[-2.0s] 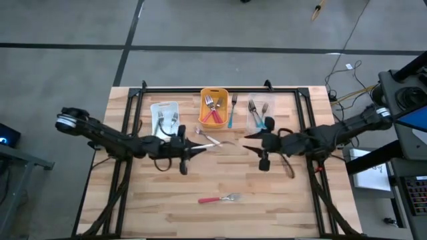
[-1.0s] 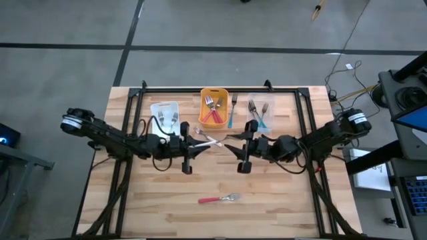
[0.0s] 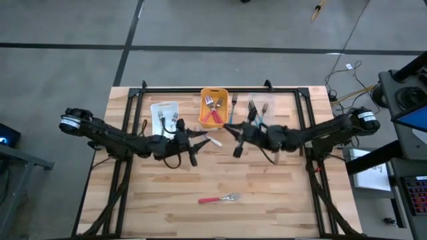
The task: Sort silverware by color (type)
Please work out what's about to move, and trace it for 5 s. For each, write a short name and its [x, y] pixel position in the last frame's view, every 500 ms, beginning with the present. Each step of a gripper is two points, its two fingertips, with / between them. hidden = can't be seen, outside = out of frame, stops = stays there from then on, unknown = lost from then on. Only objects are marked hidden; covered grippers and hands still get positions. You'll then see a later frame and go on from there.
white-handled fork: [223, 128] [213, 123] [205, 125] [204, 125] [203, 125] [192, 125] [175, 125] [161, 125] [161, 127] [162, 127] [164, 127]
robot's left gripper: [208, 132]/[210, 138] [203, 125]/[207, 132] [202, 121]/[207, 127] [203, 121]/[205, 125] [203, 122]/[204, 123] [198, 121]/[199, 122] [173, 114]/[174, 114] [163, 125]/[163, 125] [161, 129]/[162, 130] stops
robot's right gripper: [223, 126]/[223, 126] [214, 119]/[214, 119] [202, 120]/[202, 120] [203, 118]/[203, 118] [203, 117]/[203, 117] [206, 115]/[210, 110] [221, 112]/[225, 106] [237, 121]/[240, 114] stops

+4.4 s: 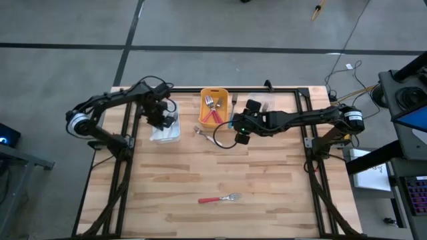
white-handled fork: [161, 127] [164, 127] [166, 126] [169, 126] stops
robot's left gripper: [161, 130]/[161, 130] [164, 127]/[165, 128] [164, 128]/[166, 128] [163, 125]/[166, 127] [180, 115]/[182, 118] [193, 128]/[193, 133] [184, 125]/[185, 131] [179, 123]/[179, 129] [181, 123]/[181, 129] stops
robot's right gripper: [238, 121]/[240, 115] [236, 121]/[238, 114] [236, 121]/[238, 114] [235, 121]/[238, 114] [228, 128]/[231, 122] [215, 138]/[218, 133] [211, 140]/[214, 135] [213, 139]/[217, 135] [213, 142]/[218, 137] [214, 142]/[215, 141] [217, 144]/[217, 144]

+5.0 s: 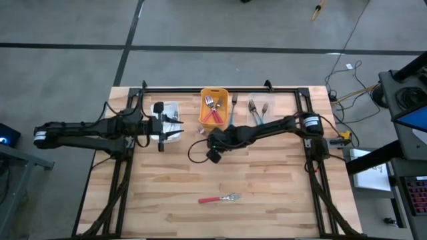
white-handled fork: [210, 139] [210, 139] [210, 139] [210, 139] [210, 140] [210, 149] [211, 154] [210, 157] [210, 158] stops
robot's left gripper: [184, 123]/[184, 129] [184, 123]/[184, 129] [184, 126]/[185, 131] [190, 132]/[190, 137] [192, 145]/[193, 149] [195, 148]/[196, 151] [197, 156]/[199, 158] [200, 172]/[203, 175] [187, 169]/[191, 172] [181, 164]/[185, 167] [194, 166]/[198, 170]
robot's right gripper: [217, 144]/[217, 144] [219, 150]/[220, 150] [215, 139]/[215, 139] [213, 154]/[213, 154] [216, 142]/[216, 142] [214, 158]/[214, 158] [221, 158]/[221, 158] [227, 150]/[227, 150] [224, 156]/[224, 156] [218, 173]/[218, 173] [222, 162]/[222, 161]

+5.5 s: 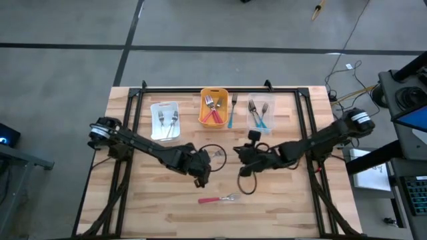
robot's left gripper: [201, 162]/[203, 167] [208, 157]/[210, 163] [208, 152]/[210, 159] [207, 154]/[209, 160] [208, 155]/[211, 161] [210, 157]/[210, 158] [212, 159]/[212, 159] [213, 161]/[214, 163] [207, 158]/[209, 166] [207, 162]/[208, 164] [209, 161]/[210, 162]
robot's right gripper: [233, 149]/[233, 149] [244, 139]/[245, 139] [251, 130]/[251, 130] stops

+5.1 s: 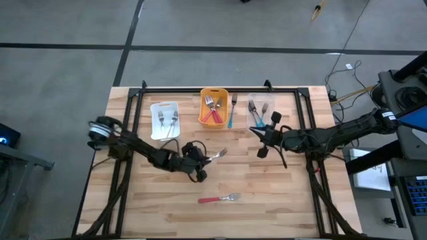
white-handled fork: [212, 158] [182, 130] [173, 122] [171, 122] stops
robot's left gripper: [210, 159]/[211, 160] [186, 131]/[187, 132] [161, 118]/[162, 118] [162, 126]/[163, 126] [166, 126]/[166, 126] [174, 122]/[174, 122] [190, 145]/[190, 145] [201, 179]/[201, 179] [209, 191]/[209, 191] [215, 196]/[215, 196] [216, 194]/[216, 201]
robot's right gripper: [249, 128]/[250, 128] [249, 119]/[249, 119] [250, 112]/[250, 112] [251, 111]/[251, 111] [251, 111]/[251, 111] [251, 111]/[251, 111] [250, 112]/[251, 112] [244, 138]/[244, 138] [247, 155]/[247, 154] stops

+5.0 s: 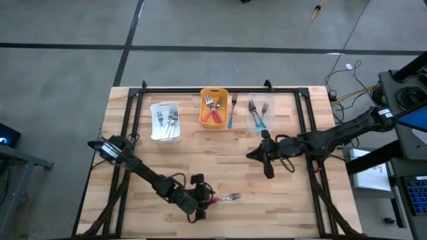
pink-handled fork: [220, 199] [220, 199] [220, 197] [217, 188] [214, 174] [216, 163] [216, 146] [212, 117] [210, 109] stops
robot's left gripper: [216, 194]/[216, 201] [219, 196]/[220, 203] [218, 197]/[218, 199] [217, 190]/[217, 191] [212, 174]/[213, 175] [216, 163]/[216, 164] [215, 148]/[216, 149] [216, 114]/[218, 115] [209, 102]/[210, 102] [210, 106]/[211, 107] [210, 107]/[212, 107]
robot's right gripper: [246, 157]/[246, 156] [243, 161]/[243, 161] [243, 162]/[243, 162] [243, 161]/[243, 161] [241, 160]/[241, 159] [236, 156]/[238, 151] [238, 153]/[240, 147] [244, 152]/[247, 146] stops

